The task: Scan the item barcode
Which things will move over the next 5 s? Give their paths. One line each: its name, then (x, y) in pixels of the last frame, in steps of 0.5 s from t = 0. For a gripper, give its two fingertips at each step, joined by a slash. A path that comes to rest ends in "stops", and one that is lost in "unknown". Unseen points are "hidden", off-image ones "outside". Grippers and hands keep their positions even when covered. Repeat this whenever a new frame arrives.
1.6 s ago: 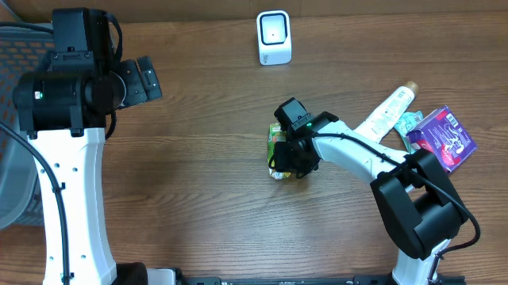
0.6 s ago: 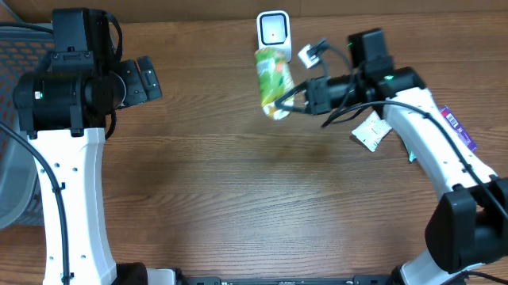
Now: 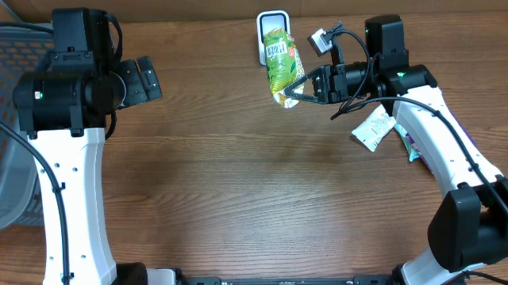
green snack pouch: (283, 67) (302, 36) (312, 12) (287, 17) (284, 28) (284, 35) (285, 40) (322, 61) (380, 109) (390, 137) (393, 140)
robot's right gripper: (285, 93)/(285, 93) (294, 114)/(295, 114) (317, 19)/(318, 18) (299, 42)/(299, 42) (300, 41)/(301, 40) (300, 41)/(300, 41) (295, 56)/(295, 56) (332, 87)/(333, 87) (393, 135)/(394, 135) (367, 126)/(401, 131) (393, 125)/(439, 110)

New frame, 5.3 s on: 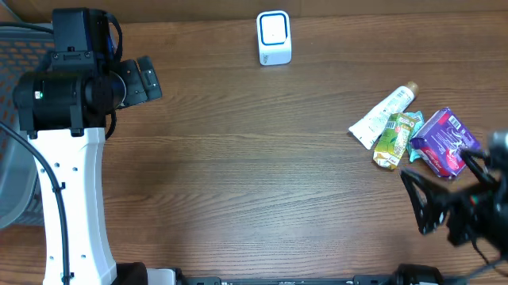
robot's left gripper: (100, 96)/(149, 81) (100, 96)/(149, 81) (100, 96)/(149, 80) (100, 96)/(149, 80) (100, 96)/(149, 80) (100, 96)/(149, 80) (103, 98)/(152, 83) (125, 138)/(173, 135) (139, 160)/(183, 160) (147, 167)/(190, 168) (147, 167)/(190, 168)
robot's right gripper: (406, 172)/(461, 151) (422, 141)/(489, 122) (374, 155)/(422, 138) (362, 169)/(405, 155) stops

